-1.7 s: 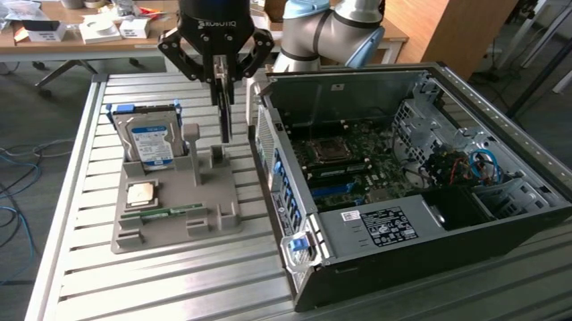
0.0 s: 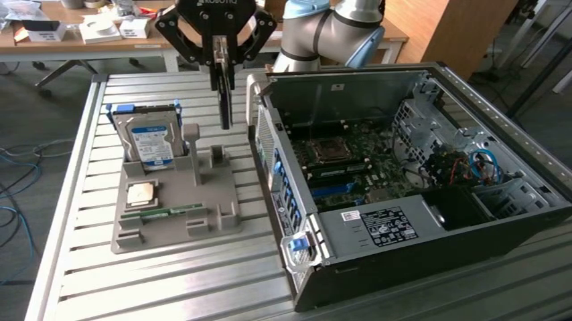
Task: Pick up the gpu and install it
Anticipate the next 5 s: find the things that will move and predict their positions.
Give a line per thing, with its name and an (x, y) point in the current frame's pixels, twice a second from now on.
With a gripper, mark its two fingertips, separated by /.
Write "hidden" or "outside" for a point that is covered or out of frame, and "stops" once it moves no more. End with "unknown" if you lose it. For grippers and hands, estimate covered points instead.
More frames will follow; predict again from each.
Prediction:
graphics card: (223, 87) (227, 87) (232, 87) (237, 86) (242, 86) (250, 85) (259, 84) (268, 84) (279, 83) (289, 82) (298, 82)
gripper: (229, 87)/(216, 88) (229, 87)/(216, 88) (231, 87)/(218, 87) (237, 86)/(224, 87) (246, 86)/(233, 86) (254, 85)/(242, 86) (264, 84)/(251, 85) (273, 83)/(261, 84) (282, 83)/(271, 83) (292, 82)/(280, 82) (301, 81)/(289, 82)

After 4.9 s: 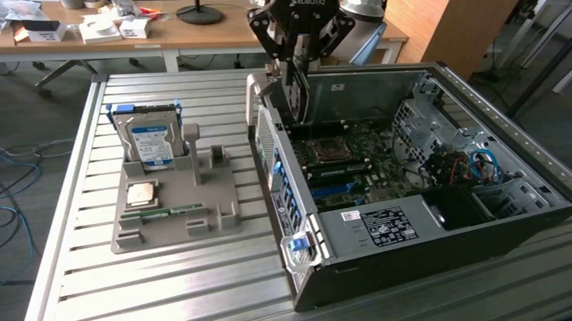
graphics card: (296, 82) (305, 81) (315, 80) (324, 80) (333, 79) (342, 78) (350, 77) (359, 76) (367, 75) (376, 75) (384, 74)
gripper: (299, 81)/(287, 82) (308, 81)/(297, 81) (318, 80)/(307, 80) (329, 79)/(318, 80) (339, 78)/(328, 79) (347, 78)/(337, 78) (355, 77)/(345, 77) (363, 76)/(353, 77) (373, 76)/(363, 76) (382, 75)/(373, 75) (390, 74)/(381, 75)

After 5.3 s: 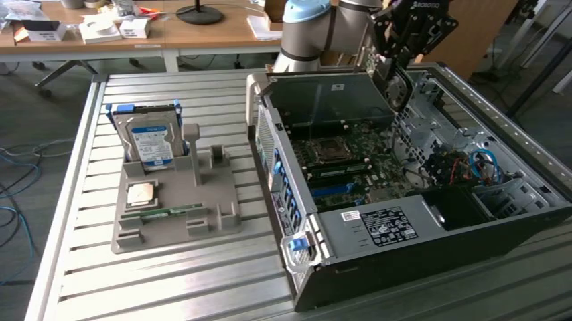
graphics card: (389, 73) (395, 72) (400, 72) (404, 71) (405, 71) (405, 71) (405, 73) (404, 75) (403, 77) (401, 79) (400, 81)
gripper: (395, 74)/(385, 74) (403, 73)/(394, 74) (410, 73)/(401, 73) (412, 73)/(403, 73) (413, 73)/(404, 73) (414, 72)/(405, 73) (413, 73)/(404, 74) (412, 76)/(403, 77) (410, 80)/(402, 81) (409, 84)/(400, 84) (408, 84)/(400, 85)

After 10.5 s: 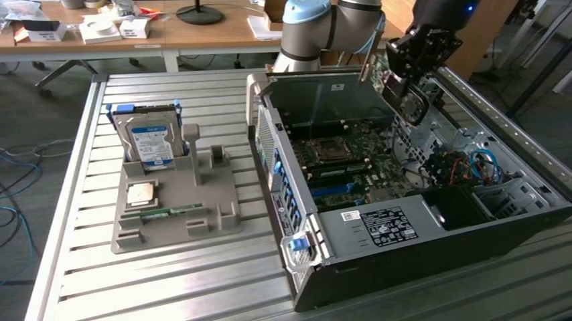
graphics card: (395, 86) (394, 87) (392, 87) (391, 87) (390, 88) (389, 88) (387, 88) (386, 89) stops

